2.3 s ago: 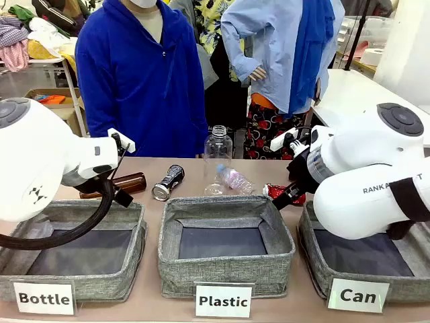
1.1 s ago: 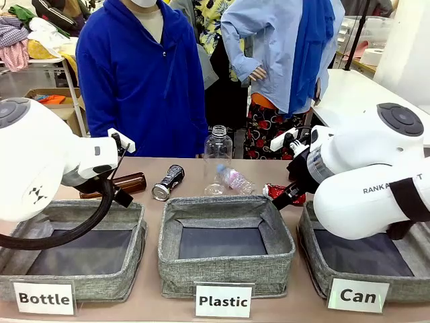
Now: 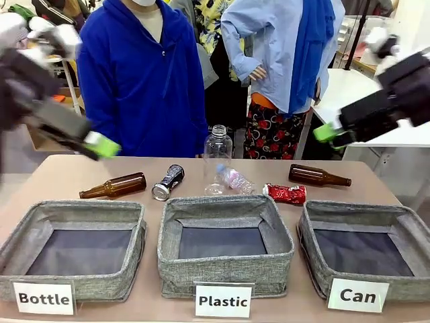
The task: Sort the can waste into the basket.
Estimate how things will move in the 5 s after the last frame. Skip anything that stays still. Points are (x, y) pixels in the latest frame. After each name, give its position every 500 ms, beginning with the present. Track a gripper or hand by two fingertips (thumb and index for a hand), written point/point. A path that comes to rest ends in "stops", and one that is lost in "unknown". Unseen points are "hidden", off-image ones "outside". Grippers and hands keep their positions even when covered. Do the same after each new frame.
large clear plastic bottle: (218, 161) (218, 161) (218, 161) (218, 161) (218, 161) (217, 162) (213, 156) (198, 211) (219, 228) (228, 234) (228, 234)
hand on the left: outside outside outside outside (201, 126)/(204, 134) (218, 136)/(223, 146) (218, 132)/(227, 139) (221, 190)/(234, 199) (206, 174)/(212, 187) (179, 146)/(184, 157) (166, 134)/(172, 142)
robot's left gripper: (129, 159)/(114, 158) outside/(0, 171) outside outside stops
robot's right gripper: (326, 147)/(310, 138) (424, 157)/outside outside outside (413, 164)/(398, 141) (339, 166)/(311, 164) (341, 167)/(314, 167) (316, 165)/(309, 180) (291, 166)/(300, 185) (276, 178)/(281, 195) (281, 189)/(285, 206)

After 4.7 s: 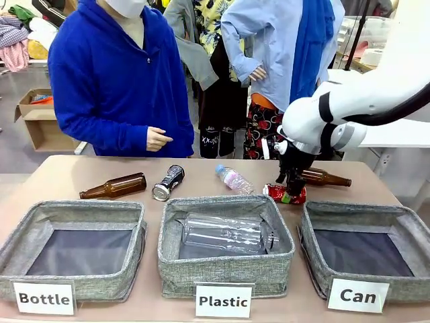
small plastic bottle with blue cap: (235, 180) (235, 180) (235, 180) (236, 181) (237, 181) (235, 178) (223, 176) (211, 230) (218, 255) (222, 258) (222, 258)
crushed red can: (284, 194) (284, 194) (284, 194) (313, 192) (350, 190) (383, 196) (400, 232) (393, 255) (390, 264) stops
hand on the left: (165, 132)/(172, 140) (166, 136)/(172, 143) (170, 132)/(176, 140) (189, 145)/(197, 152) (212, 163)/(223, 169) (228, 173)/(240, 178) (217, 163)/(225, 170) (215, 199)/(210, 212) (195, 168)/(195, 176) (172, 121)/(178, 125) (171, 122)/(177, 127)
robot's right gripper: (278, 184)/(283, 201) (281, 196)/(282, 204) (282, 200)/(282, 202) (282, 196)/(283, 201) (312, 158)/(314, 163) (377, 203)/(381, 209) (392, 226)/(405, 245) (387, 222)/(400, 241) (378, 206)/(385, 224) (357, 190)/(350, 179) (364, 159)/(378, 127)

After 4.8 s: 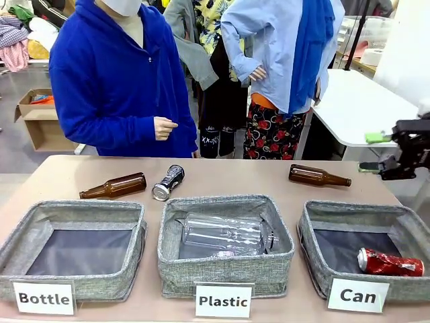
brown glass bottle: (318, 176) (318, 176) (318, 176) (318, 176) (316, 177) (284, 188) (252, 198) (220, 209) (187, 220) (155, 231) (123, 241)
hand on the left: (171, 121)/(177, 126) (171, 124)/(177, 129) (176, 125)/(182, 131) (168, 129)/(173, 137) (167, 133)/(170, 142) (167, 129)/(171, 138) (168, 126)/(171, 133) (168, 122)/(172, 129) (169, 118)/(172, 125) (169, 114)/(173, 121) (170, 110)/(173, 116)
hand on the right: (193, 157)/(197, 161) (194, 157)/(199, 161) (210, 157)/(219, 159) (286, 159)/(301, 159) (299, 171)/(314, 167) outside outside outside outside outside outside
robot's left gripper: outside outside outside outside (106, 136)/(89, 149) (132, 144)/(111, 151) (103, 120)/(83, 132) (93, 120)/(76, 136) (93, 120)/(76, 136) (53, 116)/(45, 139) (40, 112)/(36, 139)
robot's right gripper: (357, 170)/(362, 143) (357, 165)/(368, 134) stops

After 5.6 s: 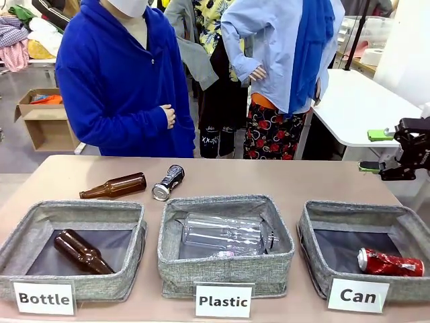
brown glass bottle: (115, 186) (115, 186) (115, 186) (109, 181) (103, 175) (97, 169) (99, 219) (94, 232) (91, 236) stops
hand on the left: (171, 106)/(174, 111) (169, 106)/(172, 111) (177, 106)/(179, 111) (151, 123)/(152, 134) (126, 140)/(124, 156) (101, 157)/(96, 179) (106, 200)/(92, 221) (120, 175)/(113, 192) (162, 128)/(164, 135) (171, 118)/(175, 124) outside
robot's left gripper: outside/(1, 137) (35, 110)/(29, 137) (104, 138)/(86, 154) (115, 141)/(97, 155) outside outside outside outside (21, 95)/(30, 124) (162, 155)/(143, 159) (192, 172)/(171, 165)

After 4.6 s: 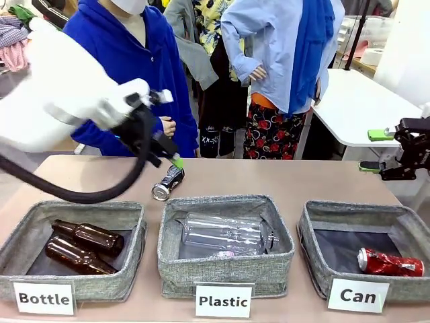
crushed black can: (168, 182) (168, 182) (168, 182) (168, 182) (168, 182) (167, 182) (163, 169) (136, 143) (105, 149) (131, 150) (246, 161)
hand on the left: (171, 118)/(175, 124) outside outside (185, 121)/(189, 127) outside outside outside outside outside outside outside
robot's left gripper: (178, 165)/(158, 165) (189, 172)/(169, 164) (183, 178)/(161, 172) (181, 183)/(159, 177) (174, 191)/(167, 189) (173, 188)/(172, 187) (172, 180)/(172, 180) (149, 149)/(149, 149) (122, 160)/(122, 160) (134, 161)/(134, 161) (252, 170)/(252, 170)
robot's right gripper: (359, 166)/(368, 135) (359, 166)/(368, 135) (359, 166)/(368, 135) (359, 166)/(368, 135) (359, 166)/(368, 135) (359, 166)/(368, 135) (359, 166)/(368, 135) (359, 166)/(368, 135) (359, 166)/(368, 135) (359, 166)/(368, 135) (413, 168)/(418, 141)

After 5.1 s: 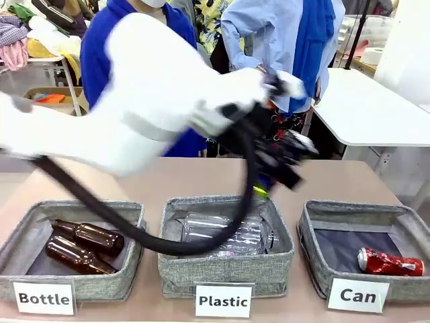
crushed red can: (390, 264) (390, 264) (390, 264) (392, 267) (394, 270) (396, 272) stops
crushed black can: (281, 164) (374, 200) (368, 197) (358, 215) (347, 233) (341, 247) (342, 255) stops
robot's left gripper: (290, 179)/(290, 179) (387, 217)/(387, 217) (378, 213)/(378, 213) (390, 222)/(377, 196) (392, 219)/(380, 195) (396, 221)/(380, 189) (364, 209)/(347, 184) (271, 158)/(255, 147) (170, 148)/(161, 152) (93, 155)/(95, 175) (113, 158)/(112, 175)
robot's right gripper: outside outside outside outside outside outside outside (428, 171)/(429, 147) (338, 163)/(339, 132) (312, 176)/(315, 143) (313, 172)/(316, 139)

